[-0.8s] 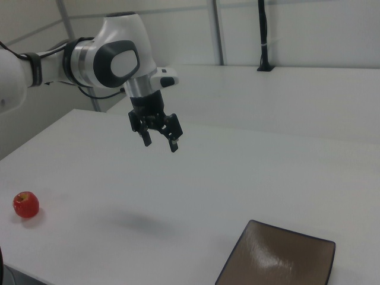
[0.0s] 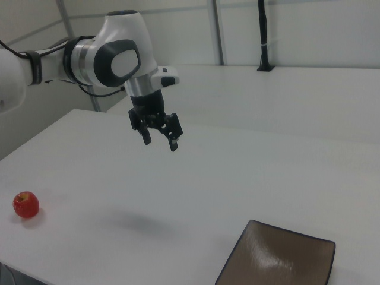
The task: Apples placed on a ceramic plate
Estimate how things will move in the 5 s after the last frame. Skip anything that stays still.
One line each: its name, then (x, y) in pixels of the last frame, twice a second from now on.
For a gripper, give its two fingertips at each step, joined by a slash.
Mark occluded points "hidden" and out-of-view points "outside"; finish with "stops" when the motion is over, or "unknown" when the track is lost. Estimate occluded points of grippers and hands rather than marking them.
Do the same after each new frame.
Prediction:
red apple: (26, 205) (26, 205) (26, 205) (26, 205) (26, 205) (26, 205) (26, 205) (27, 205) (53, 195) (82, 183) (111, 172)
gripper: (174, 150)/(150, 144) (169, 148)/(145, 142) (136, 150)/(112, 146) (85, 158)/(60, 158) (55, 168)/(29, 170) (33, 186)/(5, 189) (33, 197)/(5, 200) (32, 202)/(13, 205) (32, 201)/(14, 204) (58, 182)/(41, 184) (114, 171)/(99, 172)

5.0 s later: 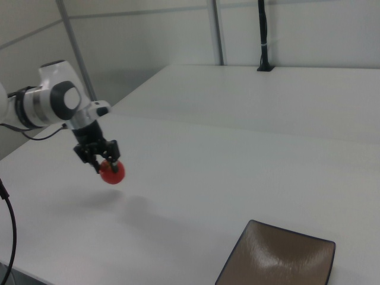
red apple: (112, 172) (161, 183) (210, 194) (241, 210) (252, 232) (262, 255) (268, 266) stops
gripper: (116, 171)/(102, 172) (168, 168)/(153, 168) (220, 184)/(202, 182) (256, 225)/(235, 220) (267, 256)/(245, 249) (271, 264)/(242, 254) (273, 253)/(239, 243) (230, 174)/(200, 166) (181, 147)/(155, 139) (163, 142)/(139, 134) (160, 145)/(137, 137)

